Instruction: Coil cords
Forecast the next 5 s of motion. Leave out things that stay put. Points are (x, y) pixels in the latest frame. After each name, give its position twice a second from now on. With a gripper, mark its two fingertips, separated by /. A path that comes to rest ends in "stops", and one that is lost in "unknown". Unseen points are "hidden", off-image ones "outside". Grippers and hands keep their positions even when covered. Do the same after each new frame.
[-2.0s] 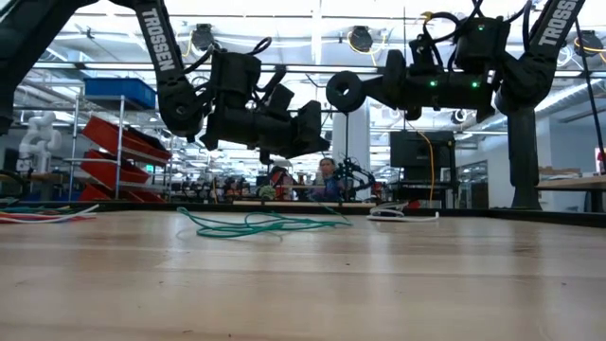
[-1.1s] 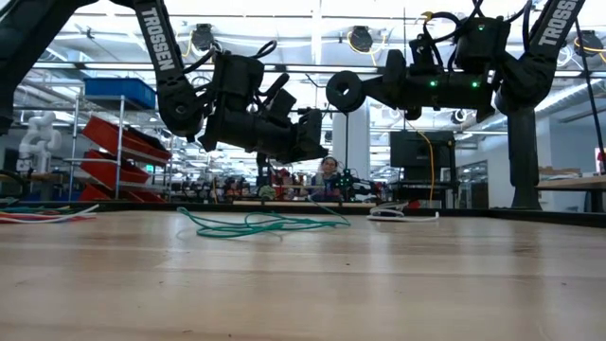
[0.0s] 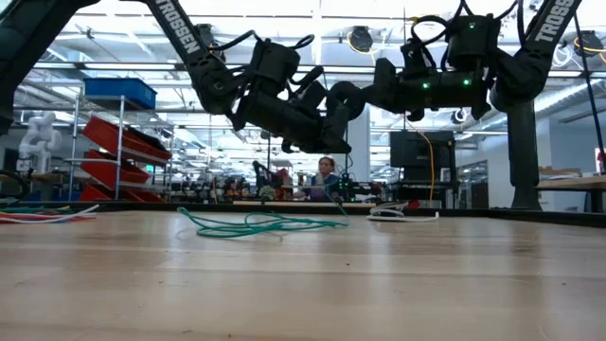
black spool: (346, 100) (342, 121) (335, 140) (331, 154) (331, 166) (334, 174) (333, 161) (332, 136) (330, 111) (333, 101) (335, 101)
robot's left gripper: (350, 149)/(350, 149) (357, 151)/(357, 151) (354, 163)/(354, 163) (344, 162)/(344, 162) (337, 154)/(337, 154) (325, 154)/(325, 154) (309, 168)/(309, 168) (315, 163)/(315, 163) (315, 161)/(316, 160) (310, 166)/(312, 165) (298, 161)/(300, 159)
robot's right gripper: (356, 96)/(356, 96) (339, 115)/(339, 115) (340, 138)/(340, 138) (339, 144)/(339, 144) (340, 154)/(340, 154) (342, 164)/(342, 164) (342, 151)/(342, 151) (338, 139)/(338, 139) (337, 111)/(337, 111) (343, 86)/(343, 86) (345, 91)/(345, 91)

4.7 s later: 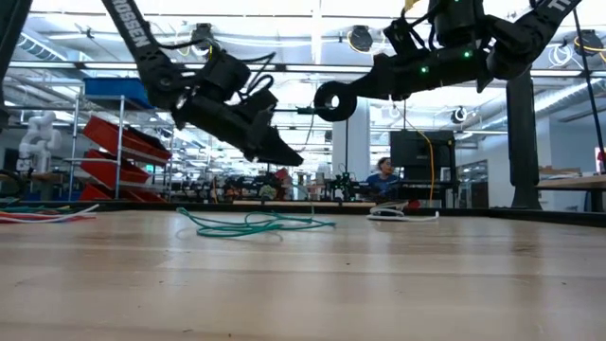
black spool: (335, 101) (335, 100) (335, 98) (335, 98) (335, 99) (335, 96) (334, 90) (333, 88) (333, 87) (334, 82) (337, 89)
robot's left gripper: (302, 164)/(304, 163) (301, 166)/(303, 165) (296, 178)/(300, 177) (299, 180)/(303, 180) (303, 176)/(303, 176) (303, 176)/(303, 176) (313, 170)/(313, 169) (340, 148)/(340, 148) (329, 164)/(329, 164) (341, 158)/(341, 158) (354, 152)/(354, 152)
robot's right gripper: (344, 91)/(344, 91) (345, 90)/(345, 90) (345, 88)/(345, 88) (345, 87)/(345, 87) (345, 90)/(345, 90) (345, 90)/(345, 90) (344, 82)/(344, 82) (344, 79)/(344, 79) (344, 83)/(344, 83) (344, 74)/(344, 74) (348, 87)/(348, 87)

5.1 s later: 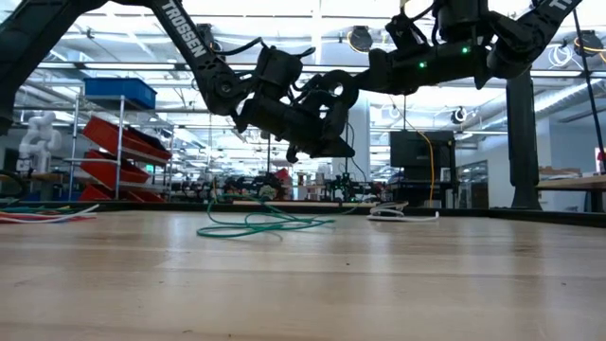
black spool: (338, 90) (340, 93) (342, 97) (344, 100) (347, 111) (350, 127) (351, 132) (346, 117) (343, 101) (343, 95) (344, 95)
robot's left gripper: (355, 152)/(355, 152) (353, 157)/(353, 157) (352, 149)/(352, 149) (353, 142)/(353, 142) (363, 134)/(363, 134) (354, 117)/(354, 117) (333, 122)/(333, 122) (328, 126)/(329, 125) (323, 130)/(327, 129) (310, 132)/(314, 131) (290, 138)/(295, 136)
robot's right gripper: (348, 88)/(349, 88) (350, 81)/(350, 81) (350, 87)/(350, 87) (354, 92)/(354, 92) (355, 98)/(355, 98) (358, 117)/(358, 117) (358, 120)/(358, 120) (353, 107)/(353, 107) (352, 92)/(352, 92) (354, 87)/(354, 87) (354, 85)/(354, 85)

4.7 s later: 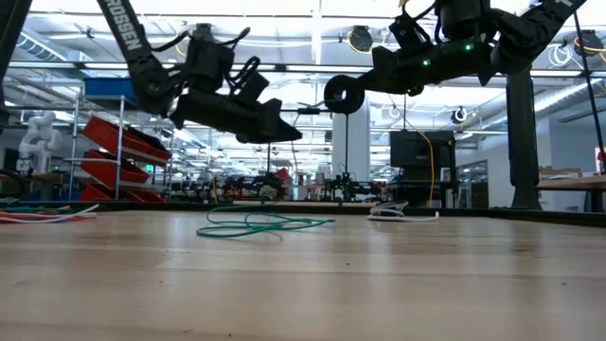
robot's left gripper: (300, 136)/(304, 136) (289, 143)/(294, 142) (292, 144)/(297, 142) (293, 159)/(298, 158) (294, 154)/(300, 153) (304, 162)/(308, 161) (299, 165)/(304, 164) (302, 154)/(307, 151) (301, 171)/(306, 168) (302, 163)/(306, 159) (308, 153)/(311, 148)

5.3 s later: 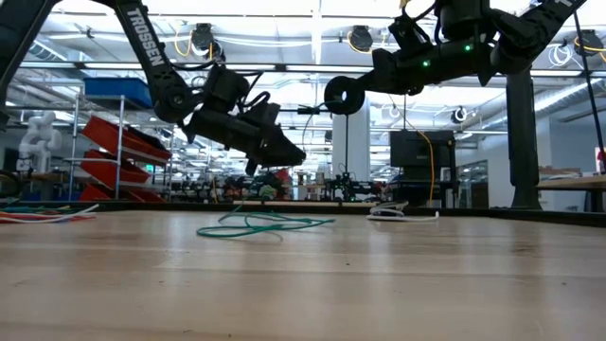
black spool: (344, 95) (344, 95) (344, 95) (344, 96) (345, 97) (345, 98) (345, 99) (344, 95) (342, 91) (340, 100) (340, 111)
robot's left gripper: (303, 162)/(306, 157) (303, 155)/(307, 151) (308, 156)/(312, 153) (310, 156)/(312, 154) (309, 159)/(311, 158) (306, 160)/(308, 159) (300, 162)/(303, 160) (305, 150)/(305, 150) (328, 158)/(328, 158) (361, 143)/(361, 143) (361, 138)/(361, 138)
robot's right gripper: (354, 87)/(354, 87) (354, 87)/(354, 87) (354, 87)/(354, 87) (354, 88)/(354, 88) (354, 89)/(354, 89) (354, 91)/(354, 91) (354, 91)/(354, 91) (354, 88)/(354, 88) (352, 79)/(352, 79) (351, 91)/(351, 91) (348, 105)/(348, 105)

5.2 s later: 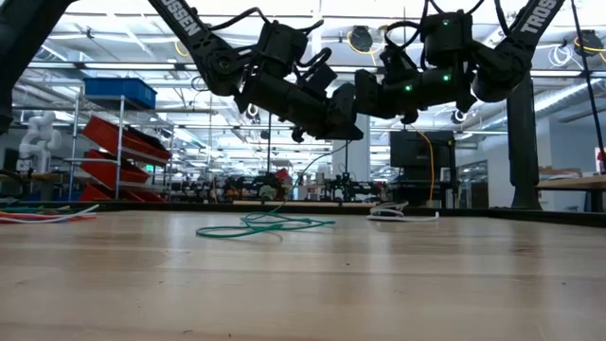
black spool: (341, 114) (341, 137) (336, 146) (334, 143) (333, 133) (334, 125) (337, 126) (339, 125) (338, 121) (333, 121) (328, 120)
green cord: (277, 204) (275, 204) (272, 204) (271, 204) (270, 204) (269, 204) (268, 204) (267, 204) (265, 204) (268, 205) (271, 207)
robot's left gripper: (362, 135)/(362, 135) (347, 119)/(347, 119) (326, 127)/(326, 127) (317, 138)/(319, 138) (311, 145)/(314, 146) (291, 165)/(293, 166) (286, 172)/(289, 172) (269, 160)/(274, 160) (273, 163)/(273, 163) (318, 177)/(318, 177) (320, 177)/(320, 177)
robot's right gripper: (348, 108)/(348, 108) (350, 128)/(350, 128) (347, 134)/(347, 134) (341, 134)/(341, 134) (341, 125)/(341, 125) (343, 116)/(343, 116) (347, 118)/(347, 118) (348, 118)/(348, 118) (348, 113)/(348, 113) (344, 98)/(344, 98) (346, 110)/(346, 110)

